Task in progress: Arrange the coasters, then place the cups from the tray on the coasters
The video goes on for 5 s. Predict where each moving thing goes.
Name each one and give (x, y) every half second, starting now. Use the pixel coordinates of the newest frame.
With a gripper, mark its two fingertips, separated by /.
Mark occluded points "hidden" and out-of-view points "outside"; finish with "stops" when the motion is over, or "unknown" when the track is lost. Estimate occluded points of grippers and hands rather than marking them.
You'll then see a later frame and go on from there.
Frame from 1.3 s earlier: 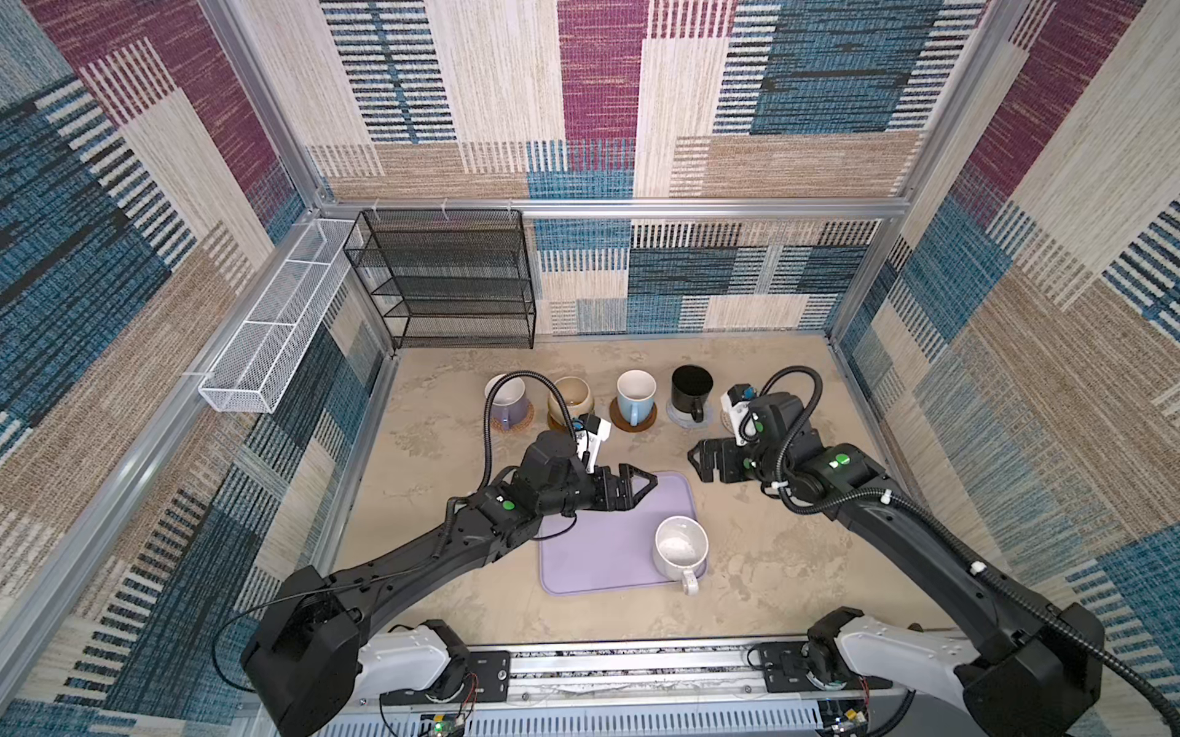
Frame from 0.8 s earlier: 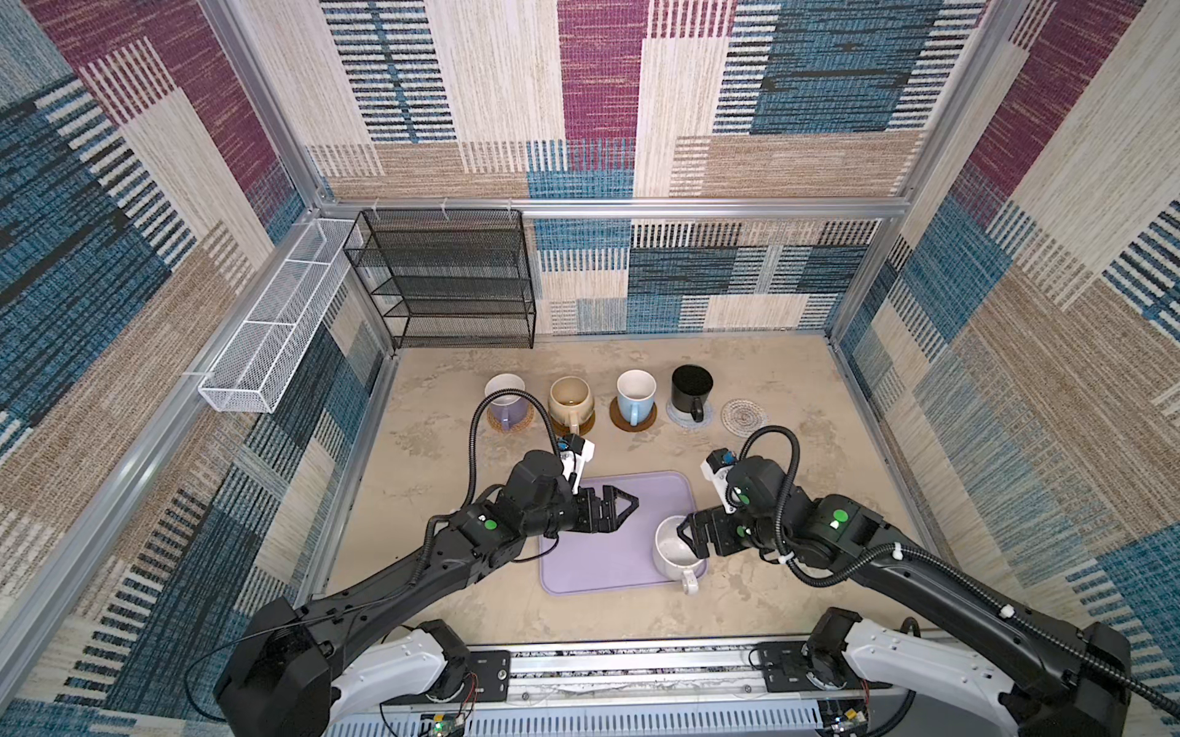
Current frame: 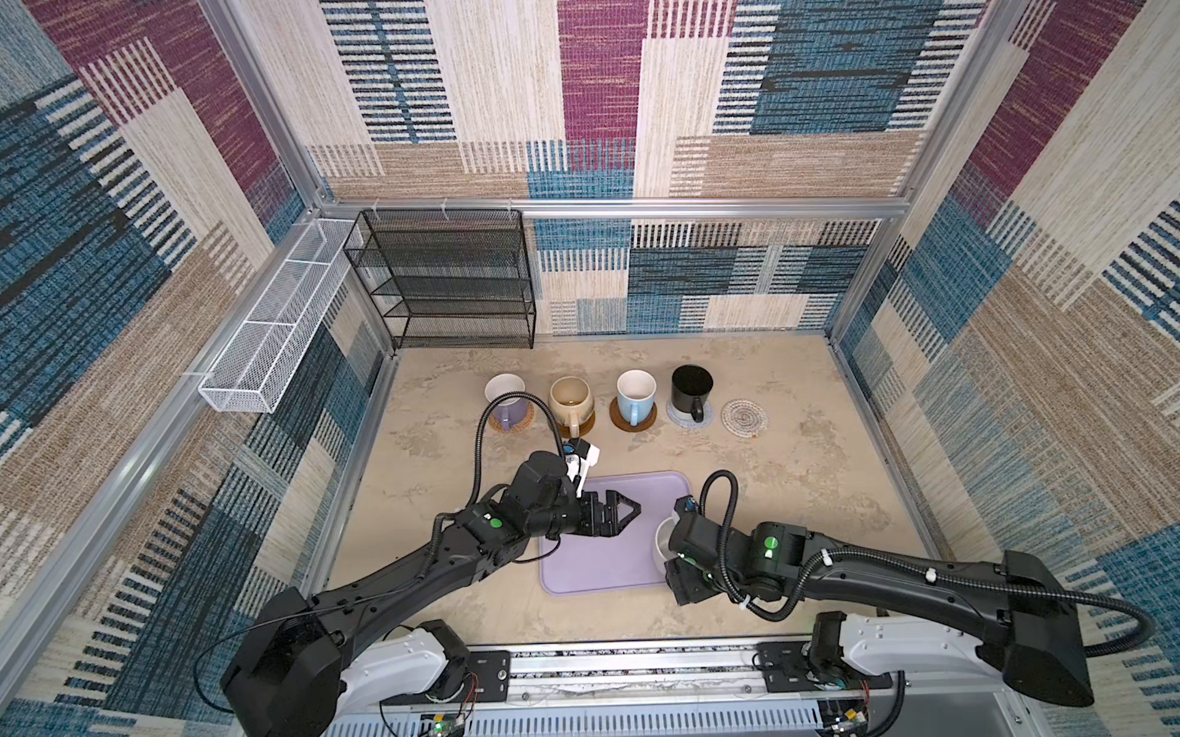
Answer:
white mug: (680, 549) (679, 545) (677, 540) (679, 515) (699, 459) (735, 413) (764, 391) (758, 392) (753, 400) stops
robot's left gripper: (603, 508)/(639, 510) (603, 508)/(640, 510) (608, 507)/(643, 509) (608, 505)/(641, 506) (622, 469)/(654, 470) (644, 434)/(680, 433) (668, 418)/(705, 413) (673, 418)/(710, 412) (680, 423)/(717, 418) stops
robot's right gripper: (668, 581)/(707, 566) (678, 578)/(698, 571) (682, 571)/(691, 568) (679, 552)/(689, 549) (696, 490)/(706, 489) (743, 435)/(753, 435) (765, 417)/(775, 418) (754, 415)/(763, 415) stops

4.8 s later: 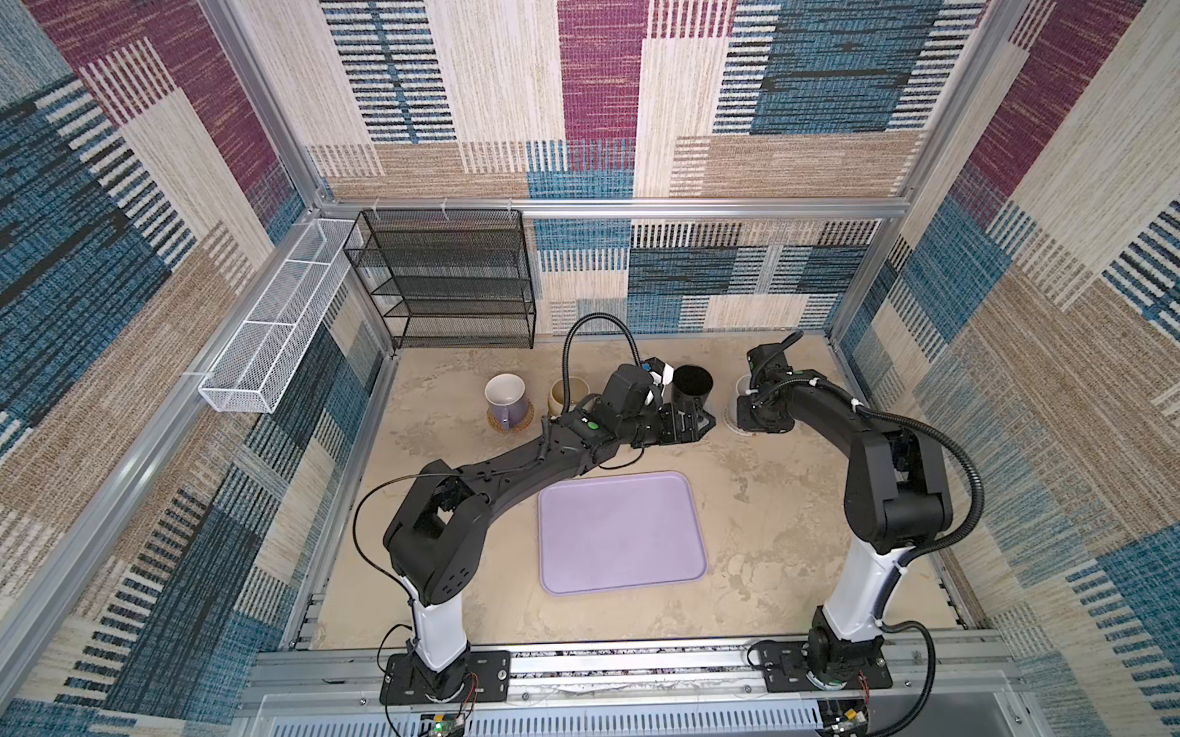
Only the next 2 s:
robot's left gripper: (677, 428)/(715, 422) (668, 433)/(706, 428) (586, 425)/(630, 428) (462, 451)/(514, 448) (426, 461)/(473, 454)
robot's right gripper: (751, 423)/(762, 424) (752, 416)/(772, 418) (756, 412)/(807, 419) (756, 435)/(804, 442) (766, 433)/(815, 438)

